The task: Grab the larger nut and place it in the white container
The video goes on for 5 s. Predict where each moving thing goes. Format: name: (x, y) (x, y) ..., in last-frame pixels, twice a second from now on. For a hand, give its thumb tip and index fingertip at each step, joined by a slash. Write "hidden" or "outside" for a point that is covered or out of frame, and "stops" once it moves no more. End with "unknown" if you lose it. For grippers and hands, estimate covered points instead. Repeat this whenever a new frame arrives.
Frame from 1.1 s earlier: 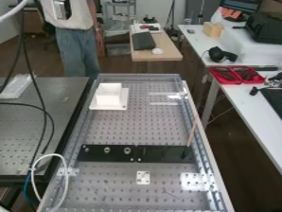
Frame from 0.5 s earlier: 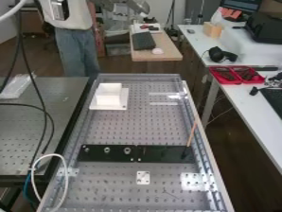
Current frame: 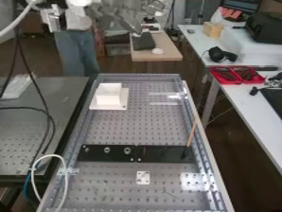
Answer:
five-fingered robot hand: (123, 19)/(154, 4) (110, 58)/(137, 48) (95, 104)/(120, 97) (92, 135)/(111, 130) (95, 146)/(110, 143) (98, 149)/(111, 145) (100, 150)/(111, 146) (101, 151)/(111, 147) stops
human hand, black glove on the left: outside outside (59, 19)/(67, 14) (59, 33)/(68, 30) (60, 39)/(69, 36) (61, 40)/(69, 38) (61, 41)/(69, 39) stops
human hand, bare on the right: (95, 41)/(98, 45) outside (94, 47)/(96, 52) (93, 46)/(95, 51) stops

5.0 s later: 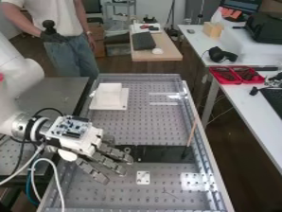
five-fingered robot hand: (103, 152)/(110, 148) (104, 151)/(111, 147) (104, 150)/(111, 146) (107, 133)/(114, 129) (110, 111)/(118, 107) (113, 89)/(121, 86) (113, 85)/(123, 80) (111, 86)/(124, 78) (111, 82)/(130, 70) (114, 62)/(148, 49) (118, 53)/(156, 41)
human hand, black glove on the left: (62, 42)/(69, 41) (62, 41)/(70, 39) (62, 39)/(70, 38) (65, 35)/(73, 33) (68, 30)/(76, 28) (72, 26)/(79, 23) (70, 21)/(78, 17) (68, 16)/(76, 11) (66, 13)/(75, 6) outside outside
human hand, bare on the right: (91, 45)/(93, 51) (91, 45)/(93, 51) (90, 45)/(93, 51) (90, 45)/(93, 51) (90, 45)/(93, 50) (90, 45)/(93, 50) (92, 44)/(96, 49) (96, 44)/(101, 48) (108, 42)/(115, 45) (125, 37)/(132, 38) (119, 28)/(126, 29)

